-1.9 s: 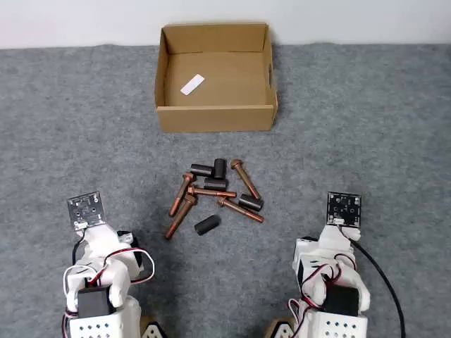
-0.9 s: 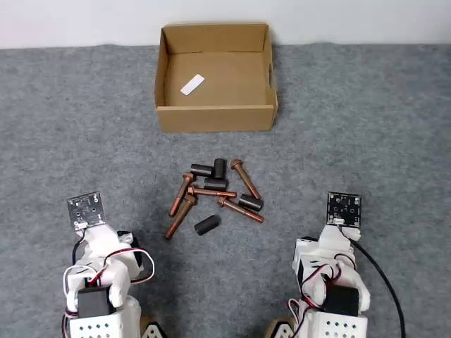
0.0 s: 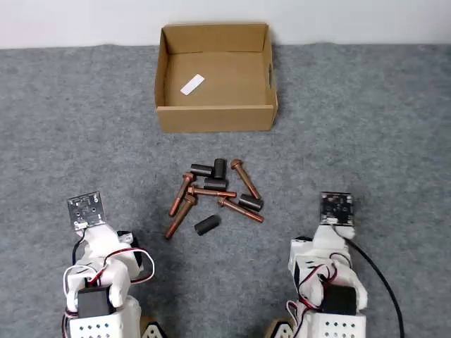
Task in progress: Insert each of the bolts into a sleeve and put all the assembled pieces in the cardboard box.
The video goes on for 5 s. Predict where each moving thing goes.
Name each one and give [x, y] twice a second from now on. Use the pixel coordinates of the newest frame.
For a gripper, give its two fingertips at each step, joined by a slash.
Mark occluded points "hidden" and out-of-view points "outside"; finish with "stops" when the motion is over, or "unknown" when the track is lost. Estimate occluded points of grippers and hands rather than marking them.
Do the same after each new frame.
right gripper: [304, 239]/[311, 240] [301, 231]/[309, 232] [296, 222]/[306, 219] [279, 216]/[288, 207] [252, 214]/[260, 199] [242, 211]/[249, 194] [241, 212]/[249, 194] [241, 212]/[250, 195] [244, 211]/[250, 196] [242, 211]/[249, 198] [242, 215]/[249, 202]

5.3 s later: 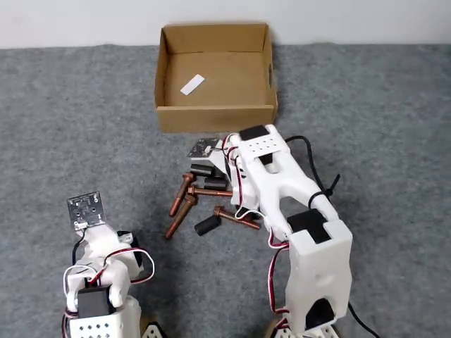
black sleeve: [246, 212] [266, 199] hidden hidden [369, 227] [373, 228] stops
left gripper: [116, 234]/[123, 233] [116, 234]/[123, 233] [116, 234]/[123, 233] [114, 234]/[121, 233] [101, 216]/[112, 215] [94, 184]/[111, 184] [121, 179]/[142, 182] [155, 182]/[174, 188] [169, 184]/[185, 191] [172, 184]/[186, 192] [176, 184]/[191, 191]
right gripper: [242, 217]/[249, 204] [263, 205]/[271, 192] [305, 222]/[319, 215] [340, 227]/[357, 227] [360, 227]/[378, 231] [363, 228]/[381, 233] stops

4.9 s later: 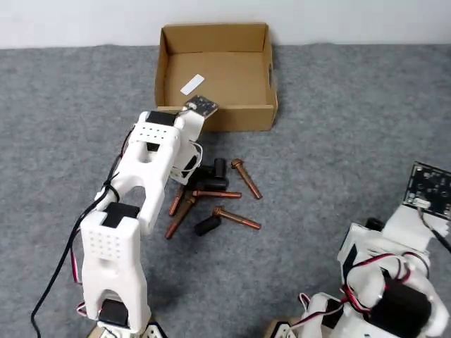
black sleeve: [373, 228] [373, 228] [373, 228] [340, 222] [312, 219] [284, 216] [255, 219] [223, 228] [218, 231] stops
copper bolt: [180, 194] [178, 193] [171, 180] [152, 203] [153, 205] [159, 202] [170, 201] [190, 203] [197, 211] [214, 223] [218, 230]
left gripper: [175, 184]/[192, 192] [178, 184]/[189, 190] [173, 170]/[183, 177] [149, 192]/[163, 197] [144, 194]/[159, 197] [143, 191]/[160, 192] [150, 189]/[168, 189] [166, 189]/[186, 189] [175, 197]/[197, 199] [194, 209]/[212, 215] [199, 221]/[232, 235]
right gripper: [363, 228]/[381, 233] [363, 228]/[381, 233] [364, 228]/[382, 233] [330, 223]/[349, 227] [302, 221]/[320, 222] [274, 220]/[292, 217] [246, 223]/[263, 216] [216, 234]/[230, 221] [210, 237]/[225, 222] stops

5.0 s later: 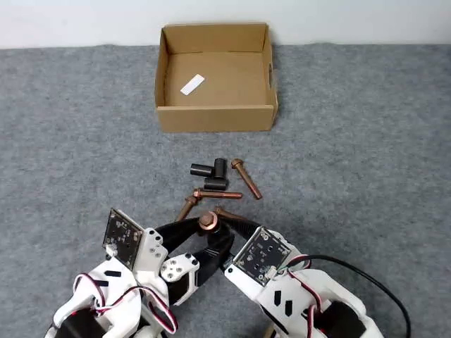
black sleeve: [218, 231] [220, 230] [268, 189] [256, 112] [252, 72] [249, 87] hidden hidden hidden [249, 111] [249, 111]
copper bolt: [218, 230] [221, 231] [268, 191] [256, 114] [253, 75] [250, 89] hidden hidden hidden [252, 115] [252, 115]
left gripper: [199, 221]/[232, 235] [190, 208]/[219, 225] [122, 201]/[132, 199] [135, 226]/[142, 226] [132, 227]/[140, 227] [132, 226]/[140, 226] [132, 226]/[140, 226] [123, 225]/[131, 225] [108, 222]/[116, 220] [104, 218]/[111, 217] [104, 218]/[111, 217]
right gripper: [212, 237]/[225, 221] [213, 238]/[227, 220] [259, 193]/[276, 187] [246, 117]/[265, 113] [244, 75]/[261, 72] [243, 94]/[260, 90] [245, 108]/[267, 103] [239, 125]/[258, 115] [221, 179]/[233, 163] [205, 217]/[210, 198] [203, 234]/[204, 213]

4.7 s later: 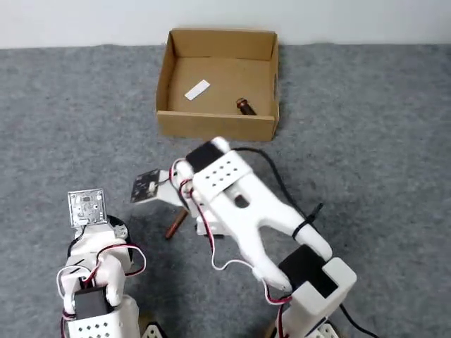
left gripper: [104, 218]/[111, 217] [104, 218]/[111, 217] [103, 217]/[110, 215] [102, 217]/[109, 215] [101, 217]/[108, 215] [114, 212]/[124, 211] [121, 208]/[134, 209] [117, 208]/[138, 210] [135, 209]/[156, 214] [164, 209]/[183, 217] [174, 206]/[192, 215]
right gripper: [204, 230]/[206, 209] [202, 237]/[202, 216] [201, 232]/[199, 218] [217, 203]/[222, 189] [234, 173]/[244, 161] [307, 196]/[322, 193] [348, 215]/[364, 218] [355, 220]/[372, 224] stops

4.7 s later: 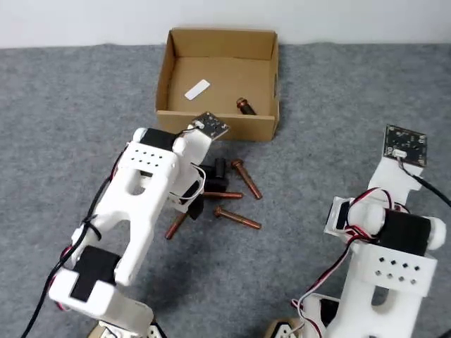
black sleeve: hidden hidden hidden hidden [353, 216] [329, 215] [267, 215] [229, 217] [221, 217] [218, 218] [218, 223]
copper bolt: [181, 217] [178, 213] [175, 209] [171, 206] [159, 202] [155, 198] [153, 181] [177, 182] [200, 193] [213, 209] [219, 224]
left gripper: [175, 208]/[194, 218] [174, 204]/[191, 213] [173, 200]/[188, 208] [173, 196]/[185, 204] [158, 191]/[173, 196] [147, 184]/[165, 186] [138, 170]/[157, 169] [157, 173]/[177, 172] [180, 183]/[200, 184] [196, 198]/[214, 202] [202, 205]/[231, 222]
right gripper: [355, 221]/[371, 225] [355, 221]/[371, 226] [355, 221]/[371, 226] [354, 221]/[371, 226] [344, 216]/[363, 223] [319, 215]/[339, 219] [257, 218]/[276, 215] [221, 221]/[238, 213] [212, 222]/[228, 211] [211, 224]/[226, 212] [210, 227]/[226, 214]

